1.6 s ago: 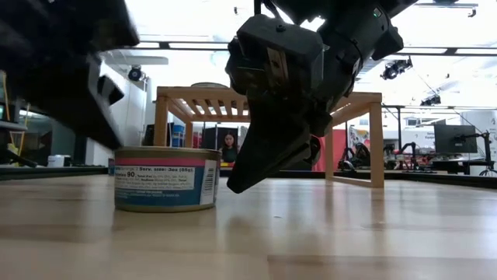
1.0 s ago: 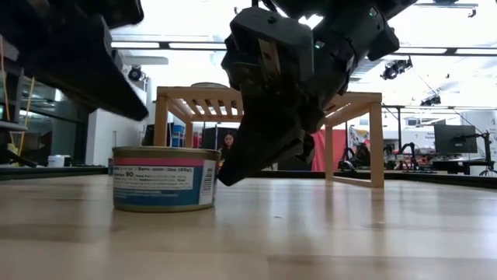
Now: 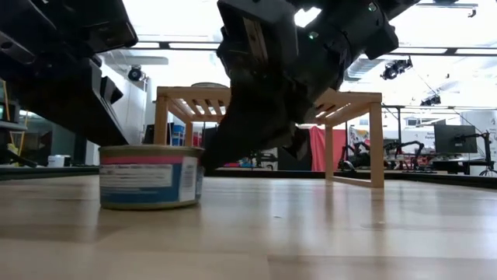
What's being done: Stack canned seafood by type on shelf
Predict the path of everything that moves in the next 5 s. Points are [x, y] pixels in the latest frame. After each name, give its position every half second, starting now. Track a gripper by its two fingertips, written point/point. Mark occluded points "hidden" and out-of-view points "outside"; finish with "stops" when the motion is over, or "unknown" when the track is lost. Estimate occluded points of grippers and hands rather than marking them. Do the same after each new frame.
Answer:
blue and pink salmon can: [151, 177] [138, 162] [130, 153] [131, 153] [134, 152] [143, 152] [162, 153] [179, 150] [251, 96] [423, 55] [353, 22]
robot's left gripper: [128, 160]/[128, 160] [120, 166]/[120, 166] [83, 129]/[83, 129] [81, 150]/[81, 150] [145, 101]/[145, 101] [81, 15]/[81, 15] outside [129, 4]/[129, 4] [129, 5]/[129, 5] [129, 6]/[129, 6] [138, 14]/[138, 14]
robot's right gripper: [203, 162]/[203, 162] [180, 89]/[180, 89] [166, 23]/[166, 23] [185, 12]/[185, 12] [219, 27]/[219, 27] outside [160, 36]/[173, 83] [170, 137]/[178, 155] [236, 59]/[234, 76] [393, 18]/[396, 41] [360, 13]/[367, 27]

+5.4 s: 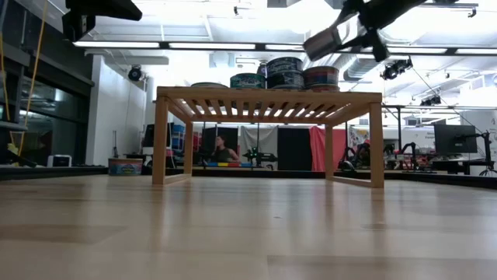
blue and pink salmon can: [322, 44] [321, 50] [320, 57] [317, 56] [316, 56] [319, 56] [321, 56] [320, 56] [319, 56] [318, 57] [322, 58]
robot's left gripper: [141, 16]/[141, 16] [141, 16]/[141, 16] [141, 16]/[141, 16] [141, 16]/[141, 16] [141, 16]/[141, 16] [141, 16]/[141, 16] [141, 16]/[141, 16] [141, 16]/[141, 16] [141, 16]/[141, 16] [141, 17]/[141, 17] [156, 6]/[156, 6]
robot's right gripper: [326, 35]/[332, 48] [320, 46]/[329, 64] [319, 46]/[329, 65] [316, 45]/[327, 65] [316, 46]/[326, 66] [318, 52]/[330, 72] [318, 45]/[333, 69] [316, 41]/[331, 66] [316, 44]/[334, 67] [312, 49]/[335, 67] [317, 33]/[340, 52]

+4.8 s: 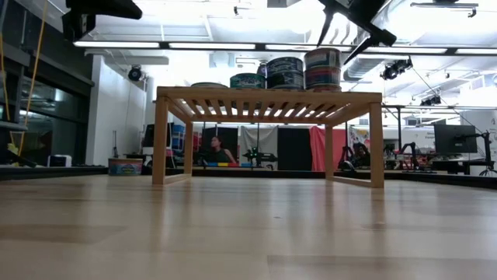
blue and pink salmon can: [125, 166] [125, 166] [125, 166] [125, 166] [114, 167] [94, 167] [72, 168] [50, 168] [60, 168] stops
robot's left gripper: [142, 15]/[142, 15] [143, 54]/[143, 54] [118, 138]/[118, 138] [124, 157]/[124, 157] [112, 161]/[112, 161] [91, 162]/[91, 162] [63, 160]/[63, 160] [31, 153]/[31, 153] [57, 145]/[57, 145] [75, 148]/[75, 148] [75, 159]/[75, 159]
robot's right gripper: [318, 48]/[343, 65] [323, 9]/[347, 33] outside/[364, 7] outside/[362, 1] outside/[359, 4] outside/[360, 3] stops

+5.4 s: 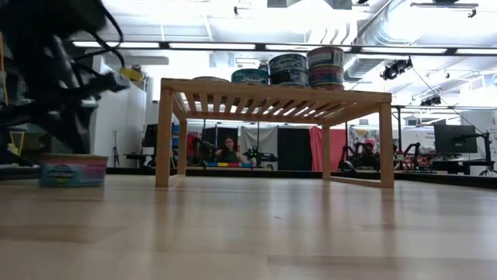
blue and pink salmon can: [73, 170] [23, 176] [171, 179] [275, 181] [275, 181] [275, 181] [267, 181] [234, 180] [210, 179] [204, 179] [195, 171]
robot's left gripper: [80, 164]/[80, 164] [11, 184]/[11, 184] [189, 184]/[189, 184] [252, 123]/[252, 123] [208, 95]/[208, 95] [240, 136]/[240, 136] [238, 146]/[238, 146] [219, 161]/[219, 161] [175, 141]/[175, 141] [164, 148]/[164, 148] [159, 152]/[159, 152]
robot's right gripper: outside/[359, 1] outside/[354, 15] outside/[403, 35] [441, 17]/[479, 34] [481, 30]/[495, 46] [359, 154]/[359, 154] [320, 182]/[320, 182] [287, 174]/[287, 174] [292, 180]/[292, 180] [271, 199]/[271, 199] [252, 177]/[252, 177]

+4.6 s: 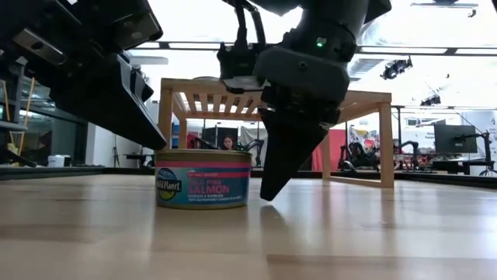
blue and pink salmon can: [203, 179] [193, 169] [180, 152] [180, 154] [186, 153] [192, 154] [202, 154] [205, 154] [204, 154] [241, 113] [288, 62]
robot's left gripper: [164, 148]/[164, 148] [155, 156]/[155, 156] [154, 159]/[154, 159] [148, 198]/[148, 198] [169, 171]/[169, 171] [193, 134]/[193, 134] [132, 67]/[132, 67] [159, 75]/[159, 75] [164, 81]/[164, 81] stops
robot's right gripper: [268, 198]/[268, 198] [246, 160]/[246, 160] [211, 108]/[211, 108] [193, 95]/[193, 95] [226, 41]/[226, 41] [237, 39]/[237, 39] outside/[217, 14] [194, 46]/[218, 87] [194, 109]/[225, 134] [213, 122]/[229, 137] [437, 55]/[432, 77]

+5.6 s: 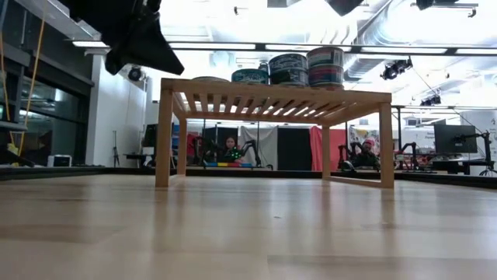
blue and pink salmon can: [344, 1] [324, 26] [321, 37] [318, 37] [323, 40] [324, 37] [325, 37] stops
robot's left gripper: [183, 71]/[183, 71] [185, 69]/[185, 68] [183, 70]/[183, 70] [183, 70]/[183, 70] [183, 70]/[183, 70] [183, 70]/[183, 70] [183, 70]/[183, 70] [183, 70]/[183, 70] [178, 64]/[178, 64] outside [180, 1]/[180, 1]
robot's right gripper: outside [324, 14]/[331, 27] [319, 23]/[328, 41] [316, 22]/[326, 41] [321, 27]/[333, 48] [322, 16]/[333, 39] [318, 21]/[330, 44] [317, 17]/[328, 41] outside/[324, 24] [416, 34]/[441, 62] [458, 116]/outside

